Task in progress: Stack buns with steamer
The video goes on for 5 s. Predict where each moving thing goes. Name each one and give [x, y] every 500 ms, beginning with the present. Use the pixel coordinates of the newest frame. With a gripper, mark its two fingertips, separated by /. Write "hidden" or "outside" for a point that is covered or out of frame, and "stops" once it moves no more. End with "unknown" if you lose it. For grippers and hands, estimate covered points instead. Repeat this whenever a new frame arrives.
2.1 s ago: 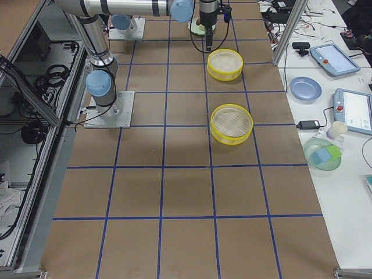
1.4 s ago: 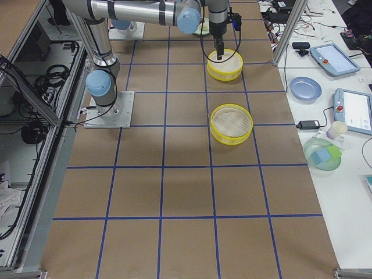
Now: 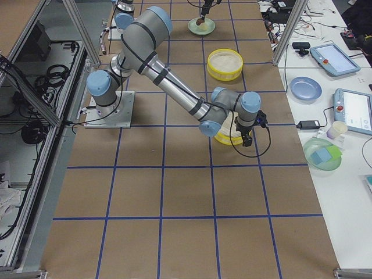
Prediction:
yellow steamer tier: [231, 124] [232, 123] [232, 122] [232, 114] [232, 103] [232, 91] [232, 81] [231, 74] [229, 62] [228, 55] [227, 56]
white bun: [204, 27] [206, 25] [209, 24] [220, 24] [228, 25] hidden hidden hidden hidden hidden hidden
left gripper: [201, 21]/[204, 19] [204, 22]/[207, 20] [207, 23]/[210, 20] [218, 24]/[221, 21] [226, 30]/[229, 27] [225, 43]/[230, 41] [225, 51]/[230, 48] [224, 51]/[230, 49] outside outside outside
right gripper: [247, 146]/[247, 139] [247, 144]/[247, 139] [246, 141]/[246, 138] [246, 132]/[246, 129] [245, 120]/[245, 117] [241, 106]/[241, 103] [239, 97]/[239, 94] [237, 89]/[237, 86] [233, 75]/[233, 72] [229, 67]/[229, 64] [229, 69]/[229, 66]

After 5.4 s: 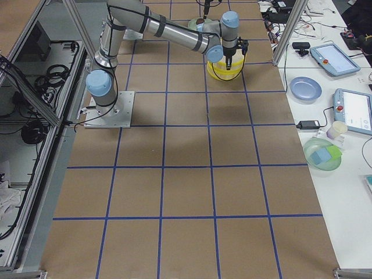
left gripper: [204, 19]/[207, 16] [203, 20]/[206, 17] [202, 21]/[205, 19] [201, 23]/[204, 20] [202, 22]/[204, 19] [203, 21]/[205, 18] [205, 20]/[208, 18] [214, 24]/[219, 22] [219, 27]/[223, 25] [221, 33]/[226, 31] [223, 41]/[229, 39]
right gripper: [228, 70]/[228, 67] [228, 70]/[228, 67] [227, 71]/[227, 67] [226, 71]/[227, 67] [226, 71]/[226, 67] [226, 71]/[226, 66] [225, 69]/[225, 63] [221, 51]/[221, 47] [221, 45]/[221, 41] stops

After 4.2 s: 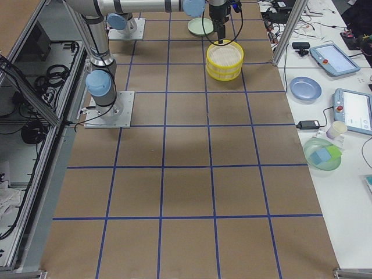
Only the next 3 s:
left gripper: [220, 28]/[224, 26] [222, 36]/[227, 34] [224, 44]/[230, 41] [227, 36]/[235, 34] [230, 28]/[238, 27] outside outside

